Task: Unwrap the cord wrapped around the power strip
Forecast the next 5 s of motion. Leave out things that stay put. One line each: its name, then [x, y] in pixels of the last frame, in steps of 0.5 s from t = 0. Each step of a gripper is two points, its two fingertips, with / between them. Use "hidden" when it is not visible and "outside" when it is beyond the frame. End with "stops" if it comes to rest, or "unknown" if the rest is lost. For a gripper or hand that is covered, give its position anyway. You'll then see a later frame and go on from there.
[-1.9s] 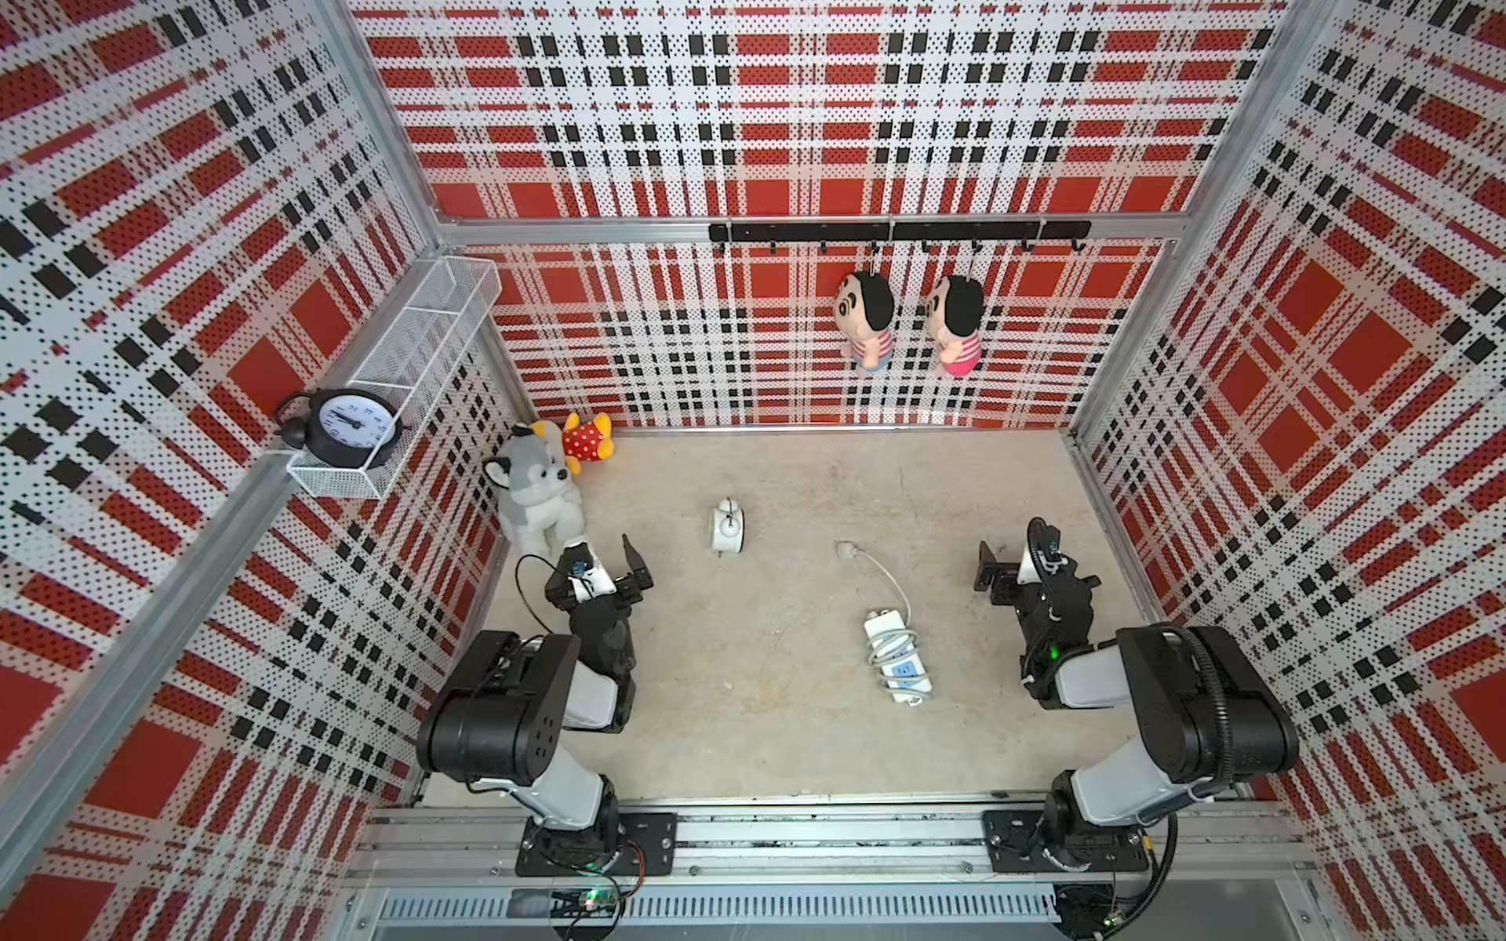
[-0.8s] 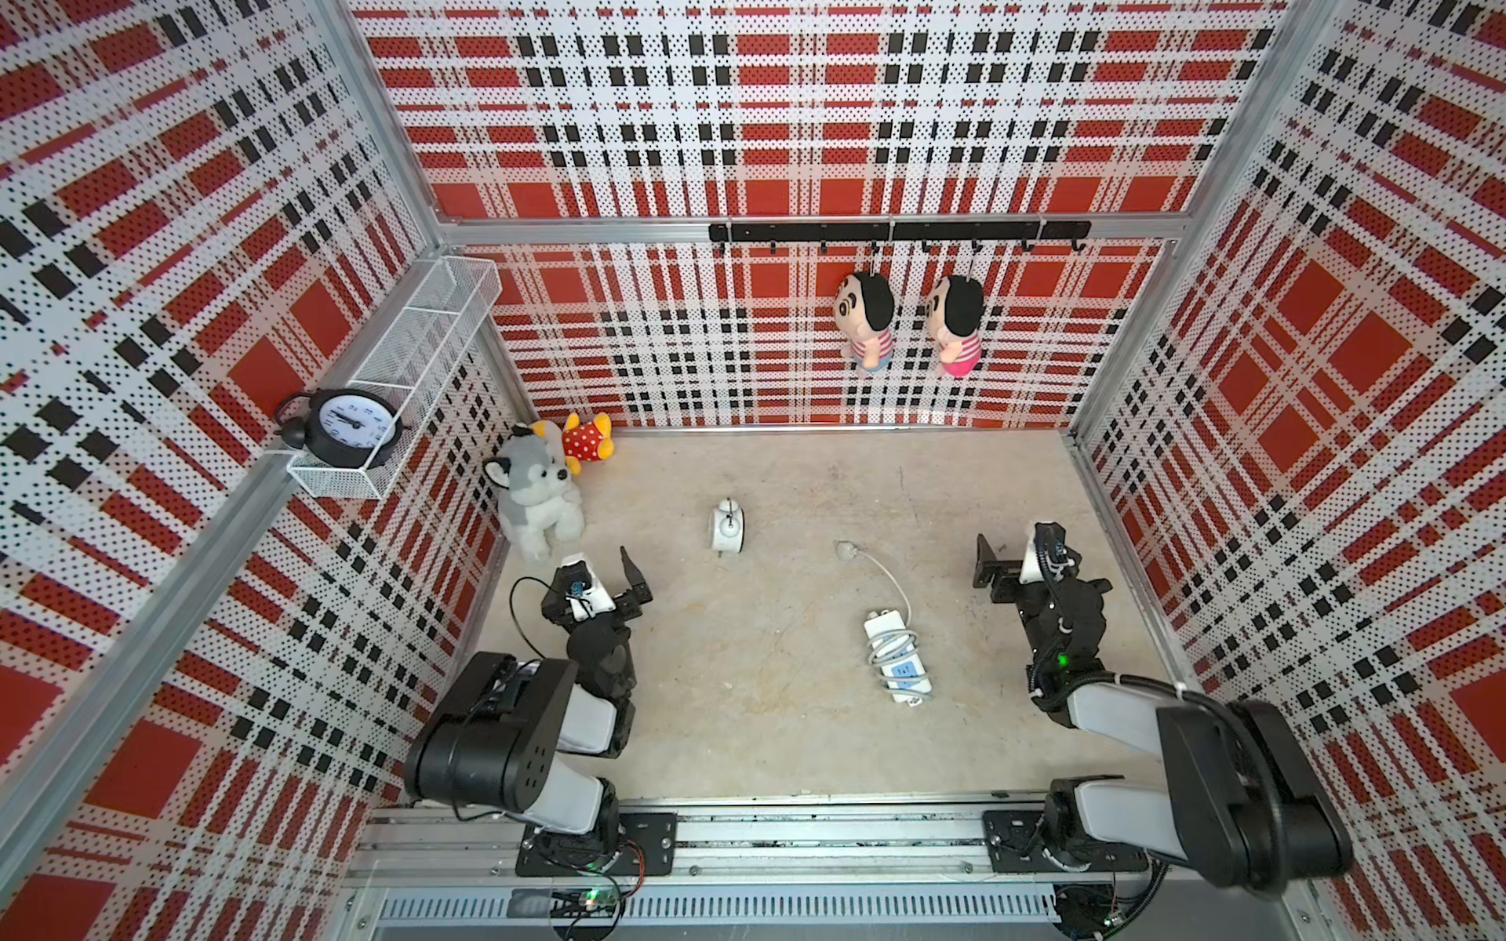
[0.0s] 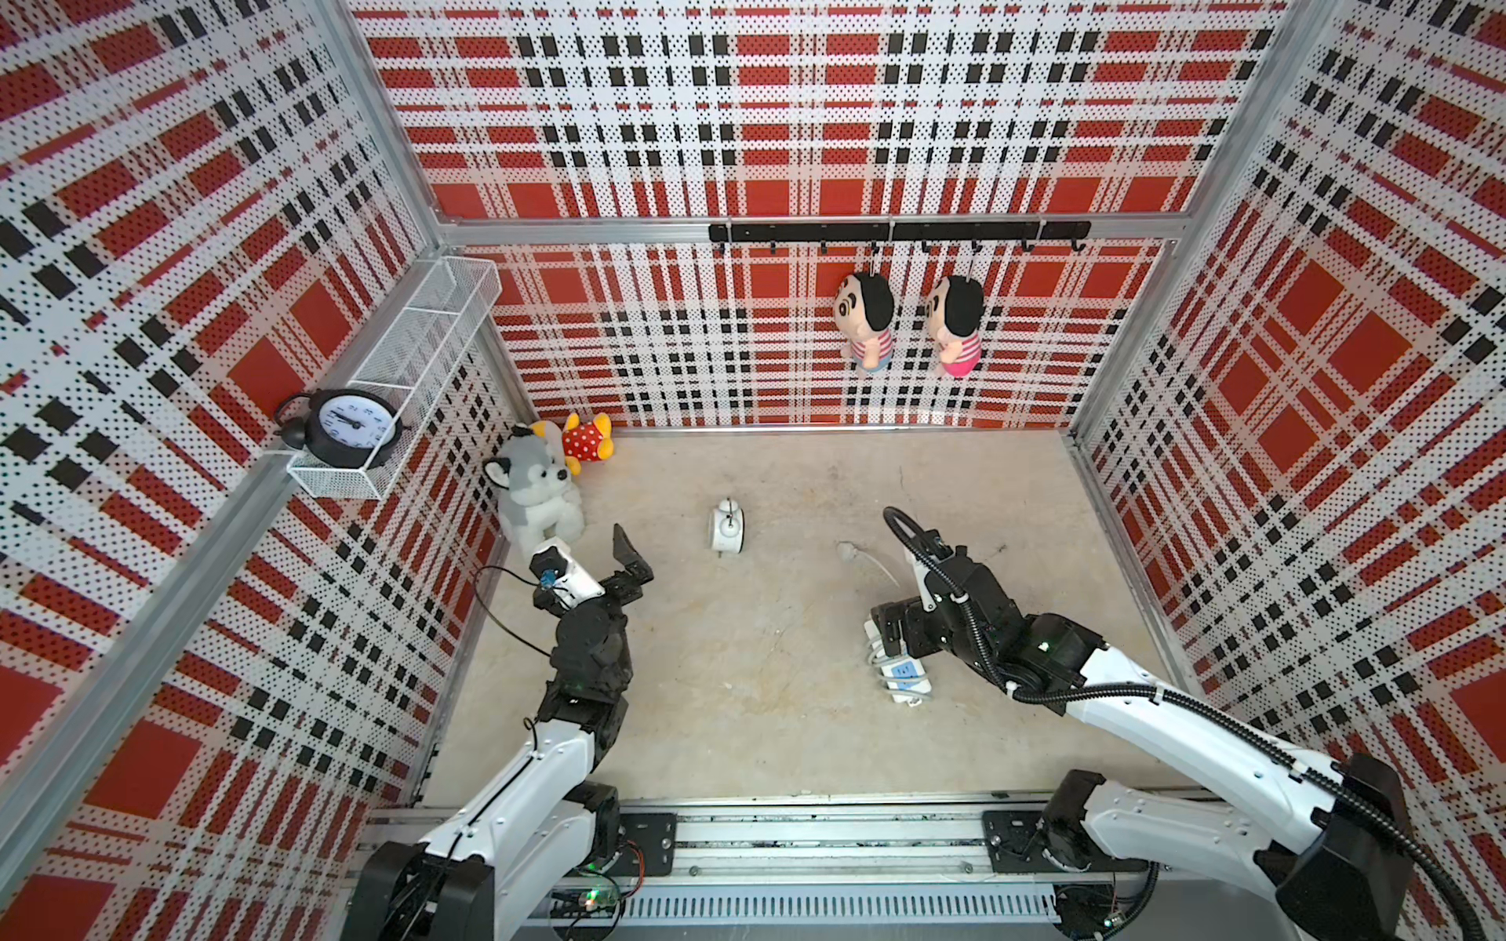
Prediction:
white power strip: [897, 656] [897, 656] hidden hidden hidden [852, 579] [847, 576] [839, 571] [833, 564] [822, 547] [816, 528]
white power cord: [892, 630] [892, 630] [892, 630] [892, 630] [882, 621] [852, 592] [833, 586] [826, 587] [822, 580] [815, 561] [813, 544]
robot's left gripper: [560, 555]/[619, 528] [586, 552]/[641, 529] [592, 549]/[646, 526] [590, 548]/[643, 525] [595, 531]/[652, 512] [700, 500]/[753, 508] [779, 523]/[808, 531] [790, 542]/[813, 547] [803, 551]/[816, 554] [793, 544]/[803, 542] [783, 524]/[790, 517]
robot's right gripper: [874, 611]/[933, 595] [884, 682]/[942, 663] [873, 694]/[929, 675] [886, 690]/[920, 678] [882, 680]/[918, 663] [863, 629]/[891, 598] [860, 619]/[875, 576] [845, 606]/[857, 562] [839, 600]/[849, 555] [833, 582]/[860, 517] [854, 617]/[884, 567]

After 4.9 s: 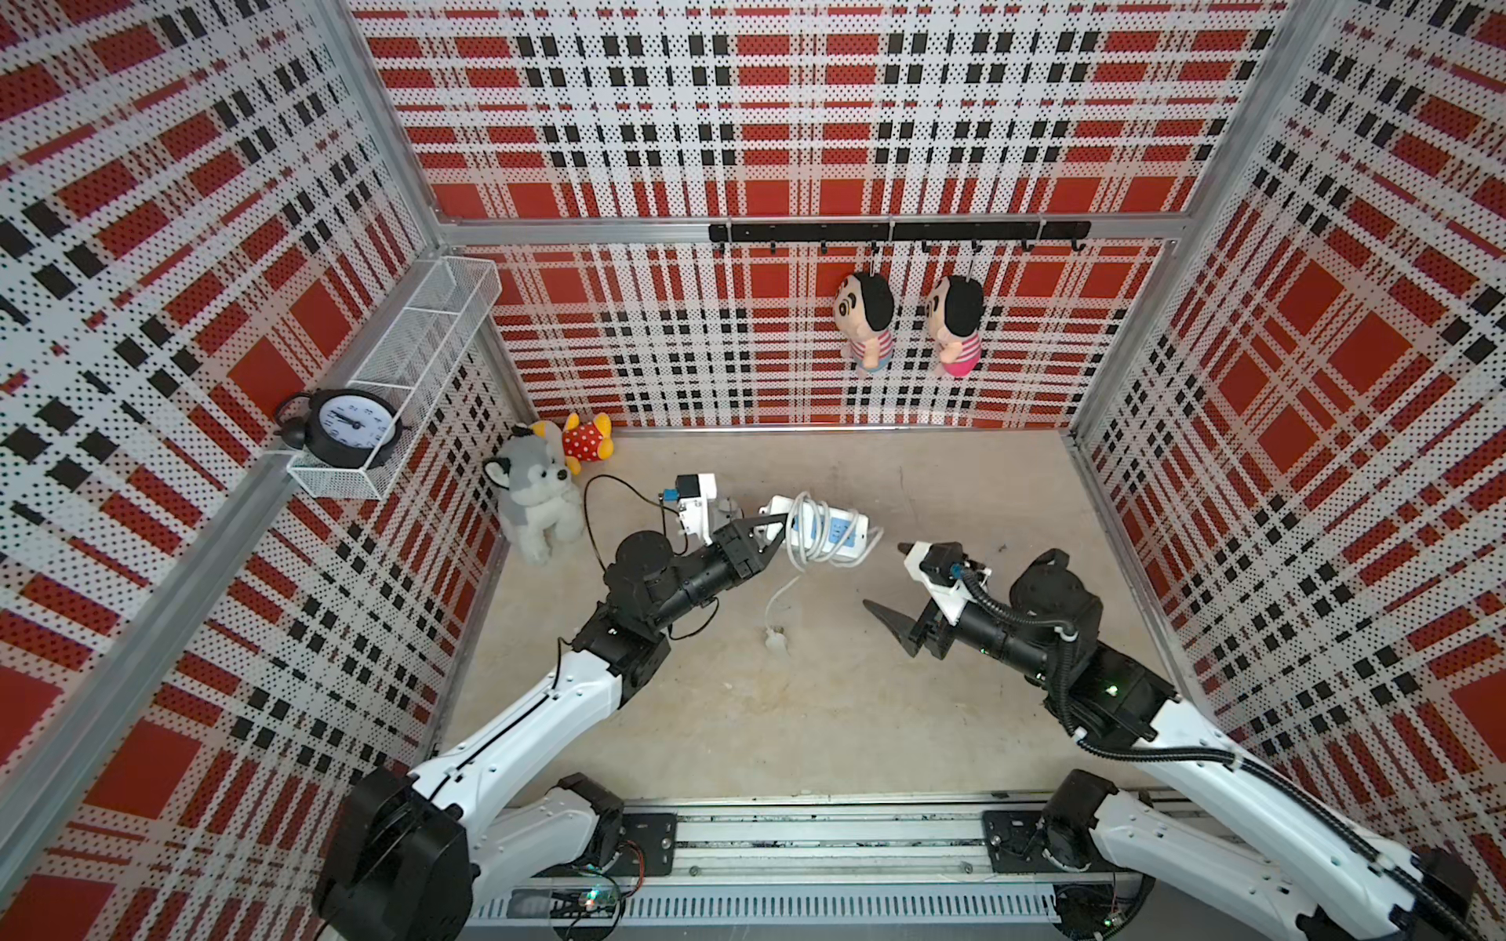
white power strip: [817, 529] [811, 518] [805, 506] [795, 498] [785, 494] [797, 503] [825, 504] [831, 476] [816, 454] [800, 433] [805, 391]
white power cord: [814, 546] [809, 535] [804, 524] [801, 521] [804, 520] [832, 507] [858, 499] [852, 500] [824, 487] [795, 473] [798, 431]
robot's left gripper: [784, 526]/[791, 520] [776, 510]/[781, 502] [771, 507]/[775, 499] [768, 503]/[771, 495] [752, 499]/[756, 490] [757, 505]/[762, 498] [792, 506]/[797, 506] [789, 461]/[791, 463] [754, 436]/[756, 434] [762, 440]/[764, 438] [766, 398]/[769, 398]
robot's right gripper: [863, 602]/[896, 549] [807, 618]/[834, 583] [772, 568]/[796, 542] [771, 550]/[775, 546] [809, 589]/[812, 586] [882, 496]/[885, 493] [896, 449]/[899, 446] [895, 549]/[903, 542] [895, 566]/[924, 527] [765, 637]/[785, 584] [717, 592]/[741, 543]

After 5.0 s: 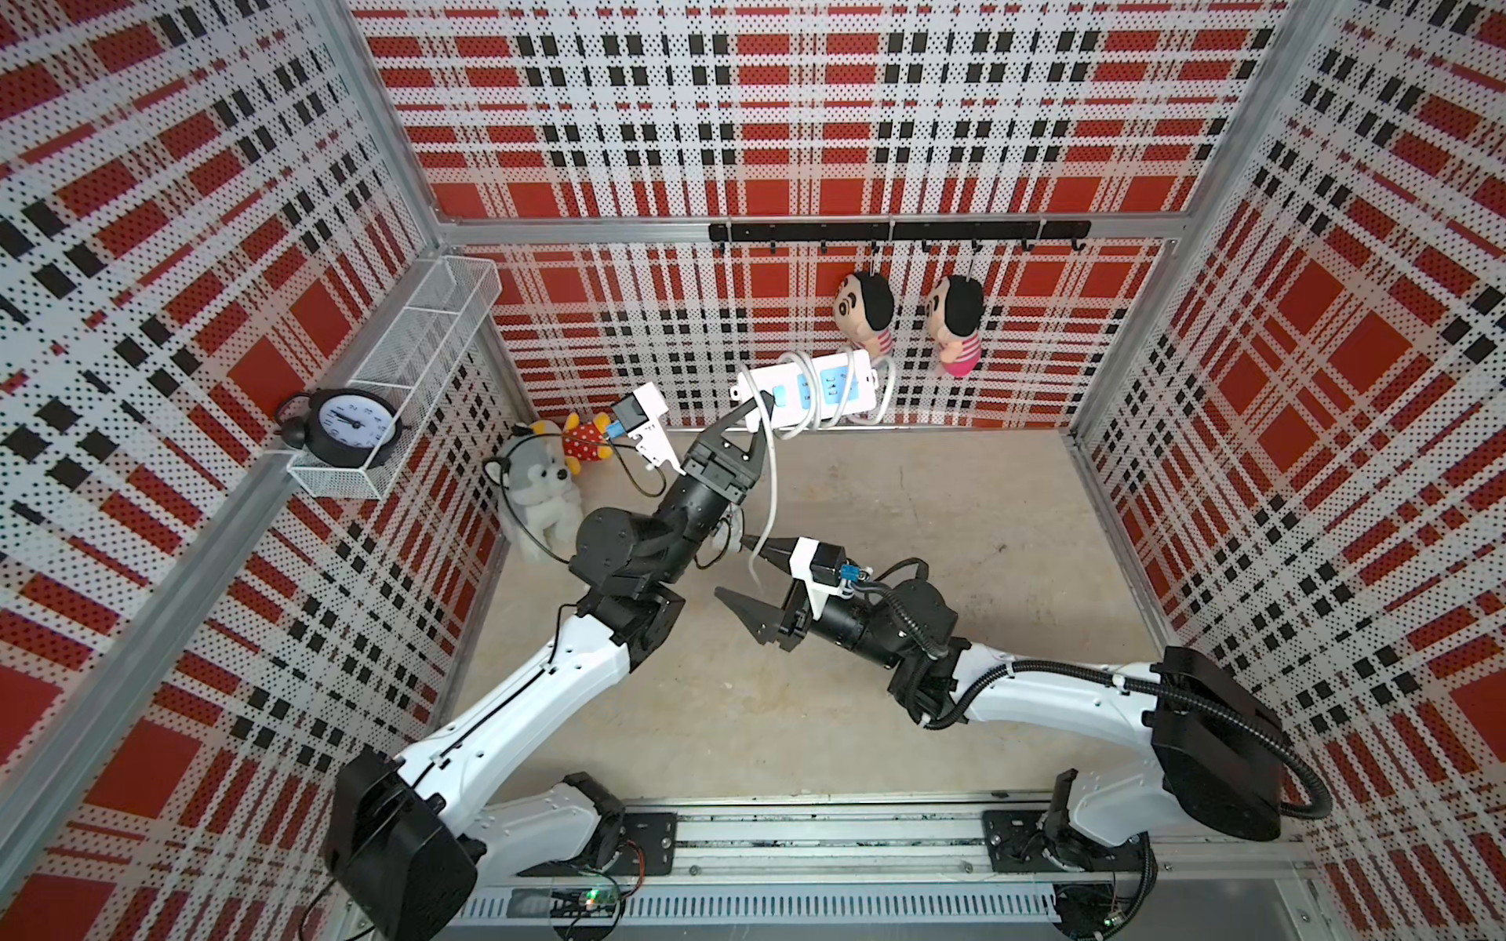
white power strip: [805, 391] [815, 338] [815, 332] [813, 413] [831, 485] [829, 463] [806, 435] [804, 433] [811, 438] stops
white power cord: [798, 431] [809, 392] [816, 383] [836, 425] [864, 470] [865, 488] [835, 477] [824, 479] [826, 482] stops
robot's left gripper: [766, 398]/[769, 398] [768, 321]/[771, 322] [777, 329]/[782, 328] [763, 419]/[774, 417] [802, 489]/[810, 497] [790, 449]/[796, 459] [764, 428]/[769, 431] [771, 436]/[776, 438] stops
robot's right gripper: [717, 592]/[741, 543] [756, 515]/[806, 464] [755, 508]/[762, 501] [852, 419]/[855, 417] [894, 348]/[897, 346] [877, 502]/[879, 501] [889, 565]/[920, 539] [847, 598]/[877, 546] [761, 593]/[788, 545] [754, 547]/[755, 545] [786, 577]/[788, 573]

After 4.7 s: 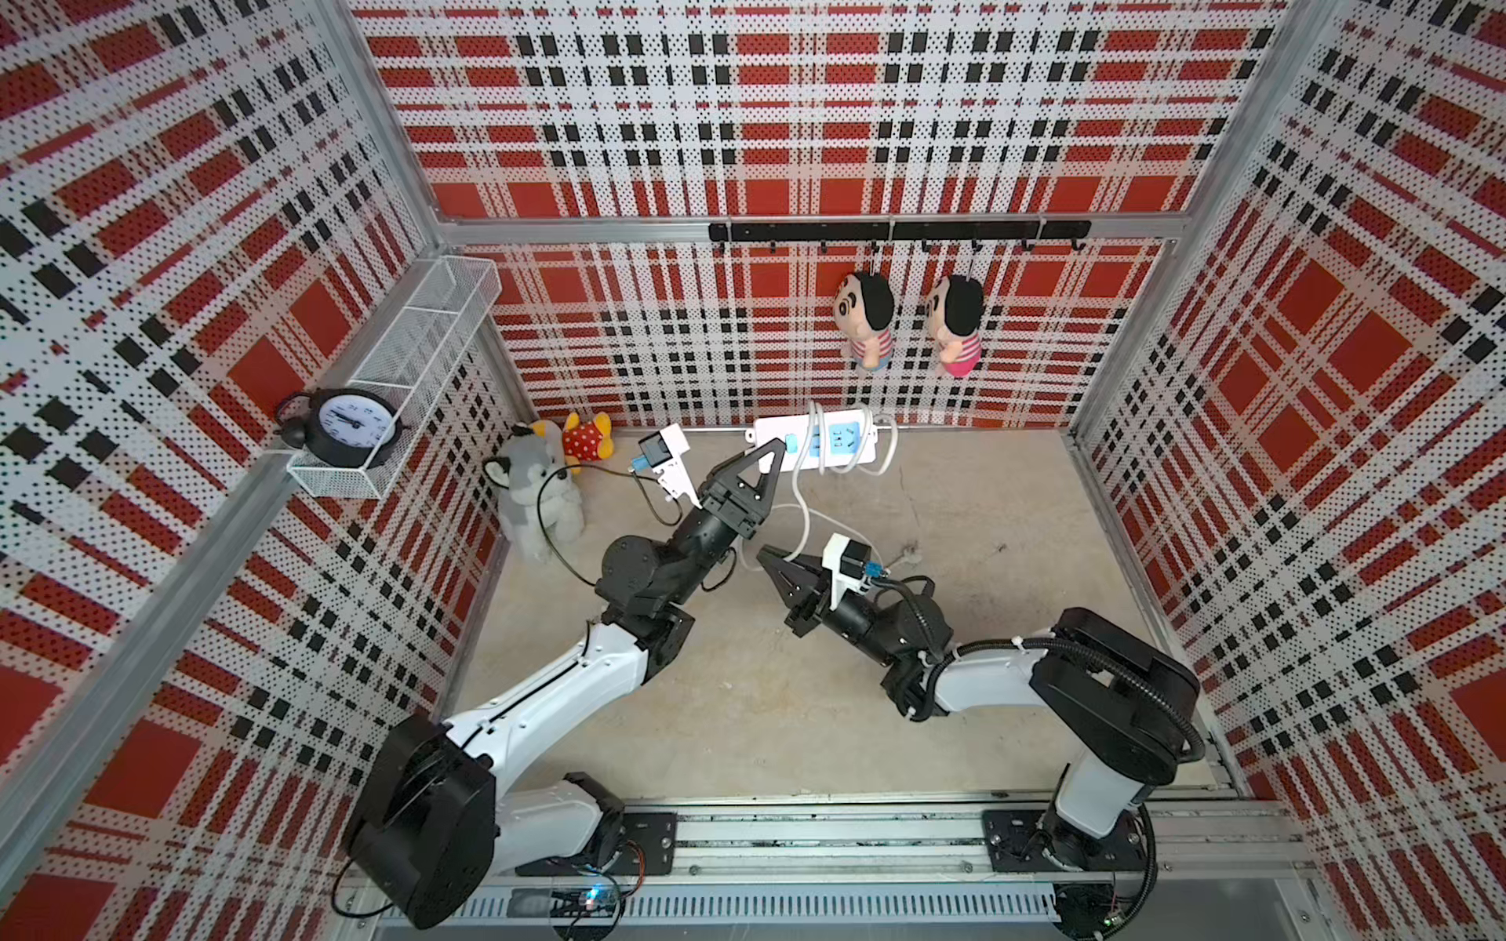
white power strip: [812, 440] [810, 455] [807, 471] [844, 516] [845, 514] [812, 464] [791, 432] [789, 427] [782, 424] [785, 446] [808, 480]
white power cord: [831, 482] [842, 475] [853, 467] [875, 507] [880, 535] [862, 518] [849, 497] [844, 491] [843, 487] [861, 477] [890, 510]
robot's left gripper: [775, 440]/[779, 442] [756, 440]/[764, 442] [765, 461]/[775, 464] [812, 504]/[816, 516] [810, 495]/[805, 508] [773, 450]/[769, 460] [754, 431]/[752, 434] [757, 433]/[757, 434] [749, 431]/[750, 431] [747, 446]/[752, 446] [773, 473]/[776, 481]
robot's right gripper: [759, 555]/[761, 552] [800, 568]/[803, 564] [869, 421]/[872, 417] [857, 413]/[859, 410] [842, 518]/[855, 501] [898, 532]/[934, 504] [862, 593]/[894, 548] [814, 532]/[846, 503] [822, 528]/[824, 525] [873, 462]/[877, 458] [869, 399]/[871, 396]

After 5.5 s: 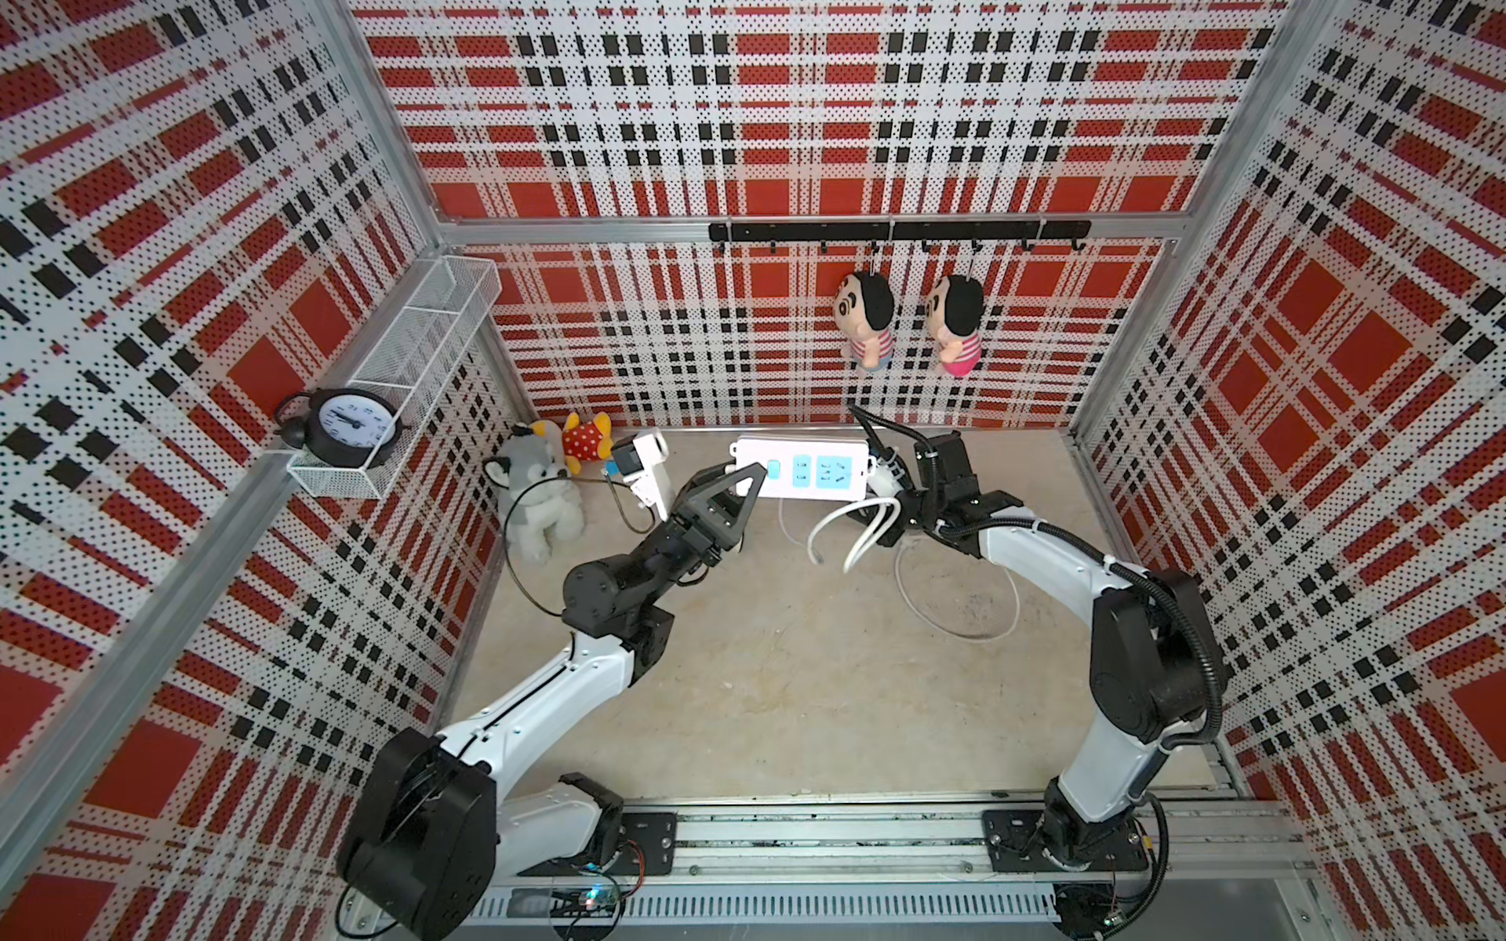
white power strip: [800, 468] [781, 423] [776, 416] [776, 412] [765, 408] [761, 418] [774, 447] [795, 463] [699, 419] [713, 409] [722, 405]
white power cord: [899, 546] [864, 518] [840, 496] [854, 501] [848, 499] [870, 533] [913, 525] [913, 595] [875, 569] [861, 569] [835, 550]
robot's left gripper: [762, 457]/[761, 468] [744, 424]/[746, 429] [741, 421]/[744, 423] [741, 422]/[745, 423] [733, 420]/[738, 420] [724, 422]/[732, 423] [738, 443]/[745, 451] [756, 450]/[758, 466] [651, 422]/[658, 441] [672, 412]/[682, 419] [682, 409]/[692, 412]
robot's right gripper: [848, 510]/[850, 508] [877, 527]/[912, 504] [840, 591]/[870, 549] [768, 538]/[797, 509] [770, 522]/[773, 518] [829, 515]/[832, 510] [911, 395]/[915, 392] [849, 455]/[851, 454] [854, 528]/[864, 524] [890, 529]/[928, 515] [841, 646]/[873, 620]

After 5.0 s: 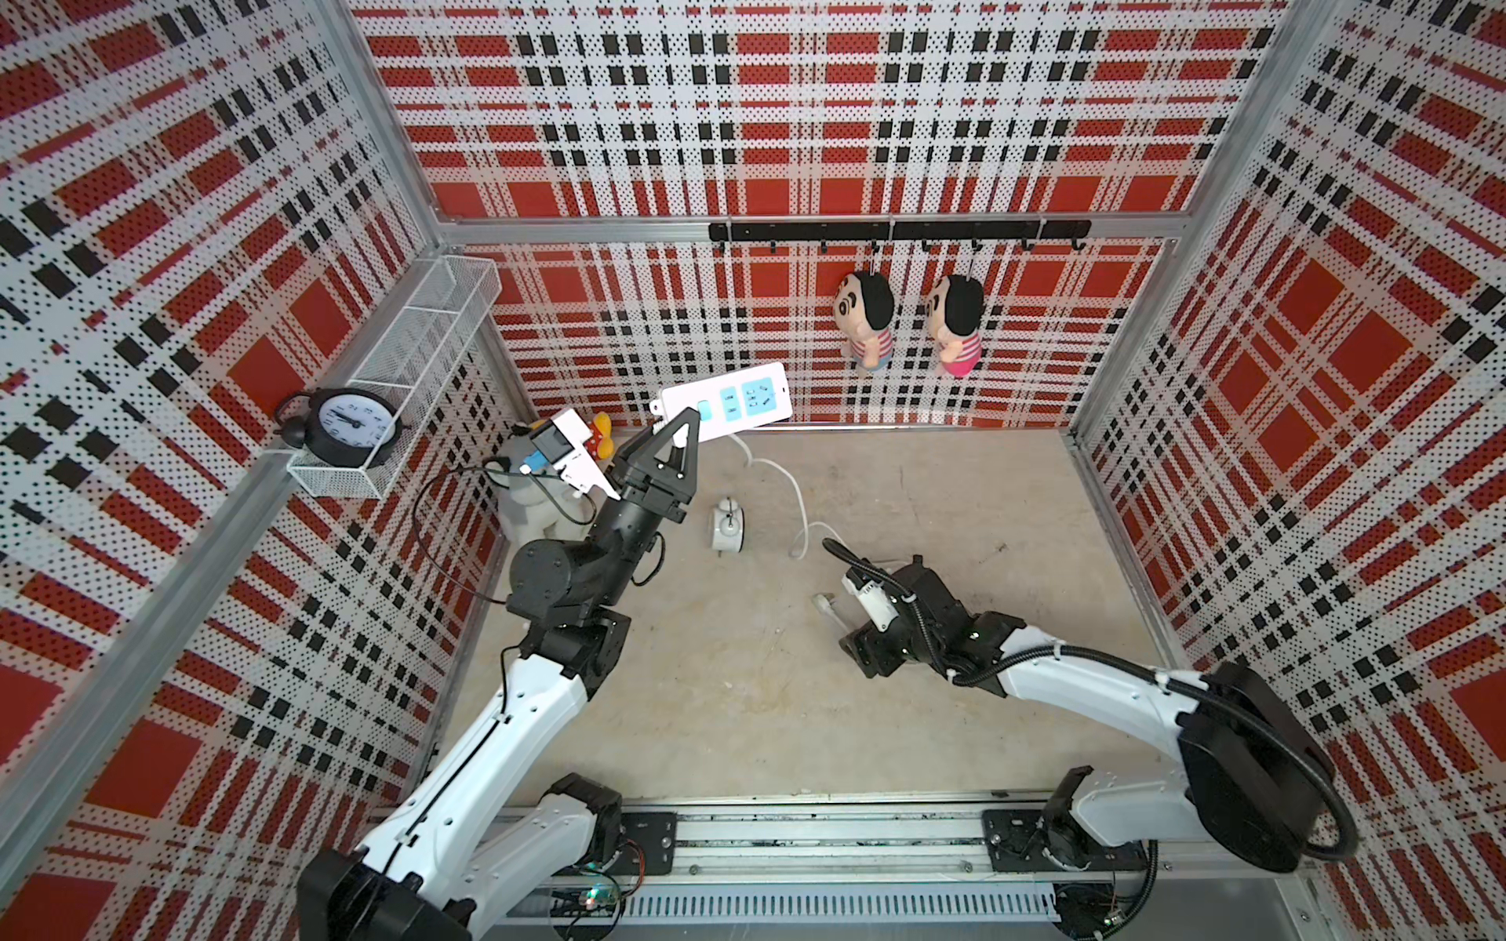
white power strip: [722, 405] [705, 395] [684, 393] [692, 407] [704, 428] [720, 437] [731, 440] [726, 436] [704, 427] [711, 450] [713, 456]
white power cord: [835, 550] [826, 545] [828, 547] [864, 556] [866, 551] [862, 553] [861, 555] [865, 553] [896, 510] [876, 548] [878, 548]
robot's left gripper: [682, 409]/[692, 412] [671, 403]/[680, 405] [640, 403]/[651, 400] [651, 413]/[658, 416] [662, 429]/[665, 435] [680, 435]/[683, 441] [693, 437]/[697, 442] [690, 435]/[694, 440] [657, 425]/[662, 429] [669, 449]/[673, 455] [673, 453]/[676, 457]
robot's right gripper: [841, 646]/[873, 620] [852, 643]/[857, 639] [921, 530]/[924, 529] [988, 435]/[992, 435] [983, 442]/[989, 444] [993, 450]/[1036, 462] [938, 559]/[976, 569] [948, 546]/[949, 546] [1076, 437]/[1080, 437] [980, 501]/[988, 498] [983, 517]/[1022, 527]

